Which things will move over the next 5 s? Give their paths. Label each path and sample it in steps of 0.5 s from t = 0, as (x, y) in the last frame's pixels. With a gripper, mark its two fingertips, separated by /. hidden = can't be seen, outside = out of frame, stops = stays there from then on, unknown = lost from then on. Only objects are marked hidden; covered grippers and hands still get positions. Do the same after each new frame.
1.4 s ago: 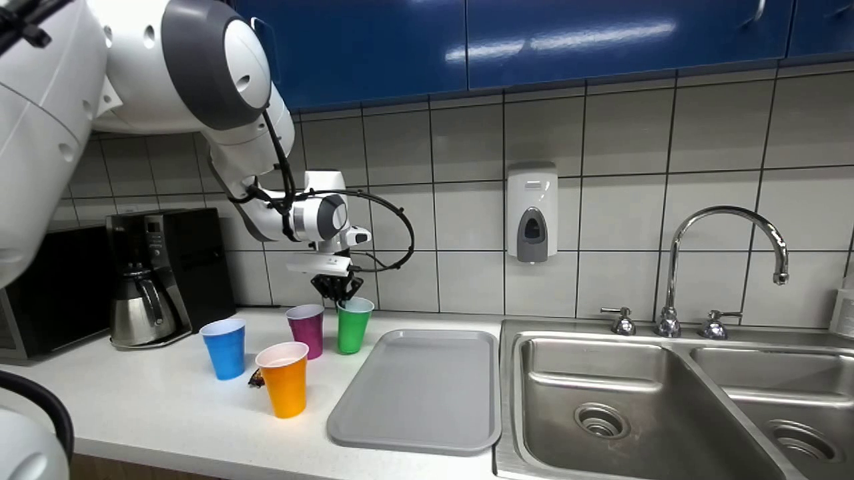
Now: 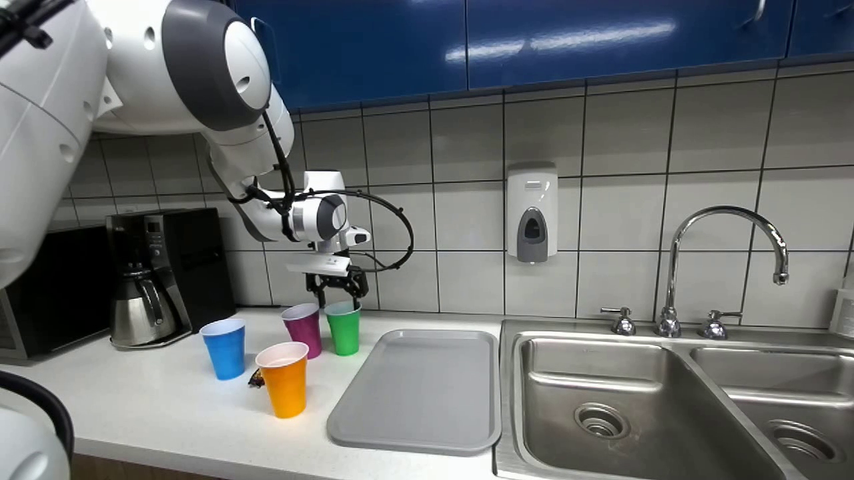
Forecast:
gripper: (356, 308)/(324, 306) (358, 306)/(325, 304) (359, 303)/(327, 301) (360, 297)/(328, 295) (360, 290)/(328, 288) (359, 287)/(326, 285) (358, 286)/(324, 284) (356, 280)/(320, 277) (350, 281)/(313, 277) (345, 283)/(306, 278) (346, 282)/(305, 277)

